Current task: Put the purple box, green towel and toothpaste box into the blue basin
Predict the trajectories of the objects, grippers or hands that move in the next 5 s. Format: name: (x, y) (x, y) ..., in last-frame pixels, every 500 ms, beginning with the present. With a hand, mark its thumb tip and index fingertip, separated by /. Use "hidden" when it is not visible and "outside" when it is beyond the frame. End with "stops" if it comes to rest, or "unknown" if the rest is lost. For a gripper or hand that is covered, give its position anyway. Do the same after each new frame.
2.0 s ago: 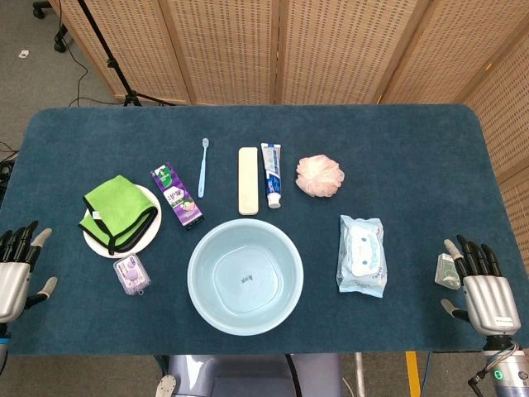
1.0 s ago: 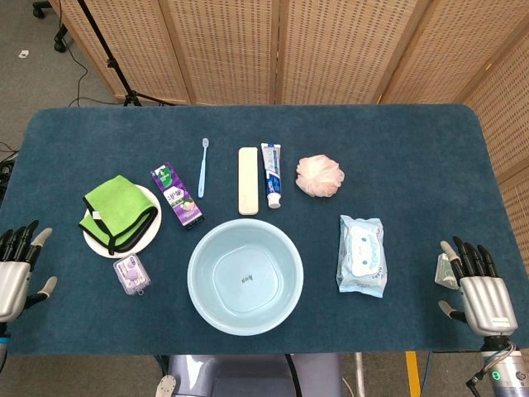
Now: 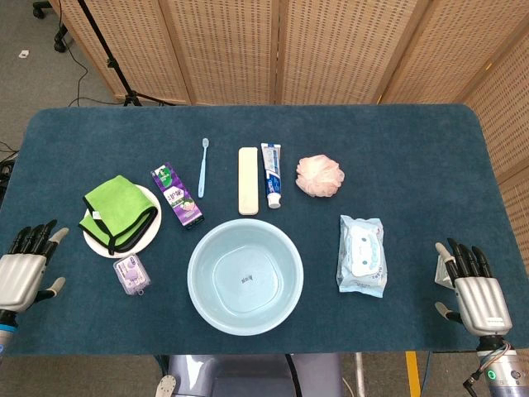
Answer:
small purple plastic box: (132, 275) (132, 275) (132, 275) (132, 275) (133, 274) (137, 269) (139, 257) (137, 225) (184, 224) (222, 240) (231, 260)
left robot hand: (63, 280)/(67, 229) (88, 284)/(107, 237) (105, 284)/(131, 242) (112, 291)/(140, 251) (119, 290)/(146, 253) (125, 281)/(145, 251) (126, 270)/(145, 239) (126, 238)/(140, 205) (173, 237)/(189, 203) (211, 251)/(229, 219) (217, 270)/(240, 229)
right robot hand: (436, 304)/(437, 244) (436, 303)/(438, 243) (436, 301)/(439, 242) (436, 300)/(439, 241) (437, 300)/(441, 241) (437, 299)/(443, 240) (438, 299)/(444, 240) (440, 299)/(446, 240) (441, 299)/(448, 239) stops

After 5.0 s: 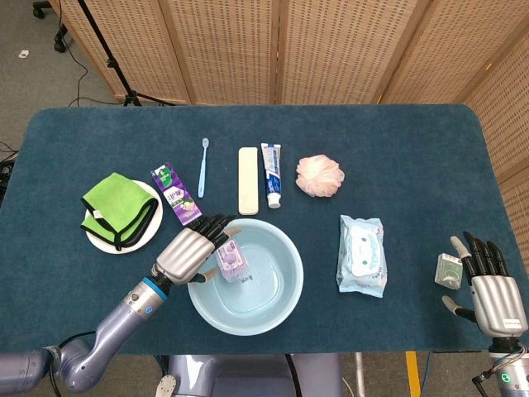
left robot hand: (217, 270)/(240, 229) (193, 265)/(214, 222) (130, 261)/(136, 213) (84, 274)/(88, 225) (77, 272)/(77, 223) (83, 247)/(87, 200) (97, 237)/(106, 193) (105, 240)/(112, 199) (109, 240)/(115, 204) (113, 235)/(118, 205) (109, 218)/(113, 193)
right robot hand: (444, 297)/(452, 237) (445, 297)/(454, 237) (441, 299)/(447, 239) (439, 300)/(445, 241) (437, 302)/(441, 242) (436, 303)/(440, 243) (436, 301)/(441, 241) (439, 301)/(445, 241) stops

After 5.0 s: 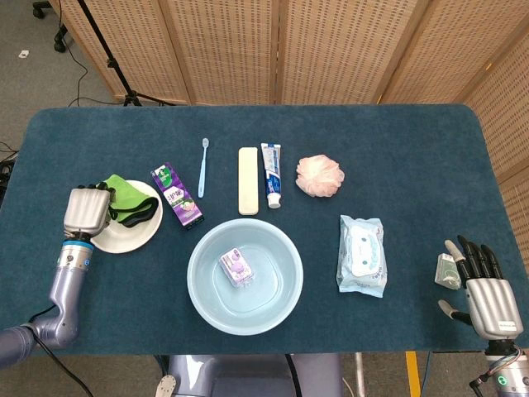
green towel with black trim: (123, 202) (116, 185) (137, 176) (192, 190) (234, 218) (247, 251) (260, 263) stops
left robot hand: (109, 218)/(113, 193) (93, 203)/(98, 175) (116, 192)/(119, 167) (170, 205)/(176, 179) (209, 229)/(218, 207) (226, 259)/(235, 237) (232, 271)/(252, 228) (218, 259)/(233, 211) (156, 227)/(162, 179) (150, 222)/(162, 177) (154, 215)/(168, 174)

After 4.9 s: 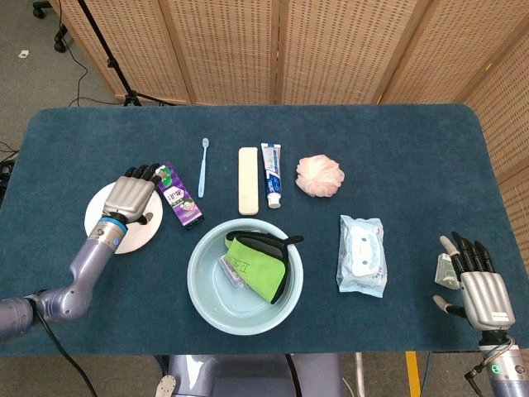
purple toothpaste box: (177, 196) (177, 196) (182, 191) (188, 186) (188, 180) (202, 178) (229, 196) (252, 234) (257, 261) (260, 274) (260, 274)
left robot hand: (151, 215)/(165, 174) (166, 213)/(180, 175) (177, 209)/(191, 173) (183, 202)/(194, 170) (184, 196)/(193, 164) (196, 194)/(207, 161) (218, 213)/(235, 179) (234, 249)/(259, 216) (237, 273)/(266, 240) (236, 276)/(267, 237) (216, 254)/(242, 209)

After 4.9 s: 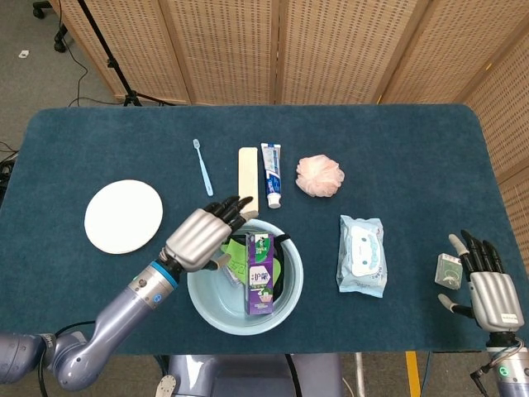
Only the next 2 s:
left robot hand: (229, 256)/(256, 213) (165, 242)/(183, 189) (113, 251)/(124, 198) (91, 265)/(95, 214) (84, 269)/(86, 219)

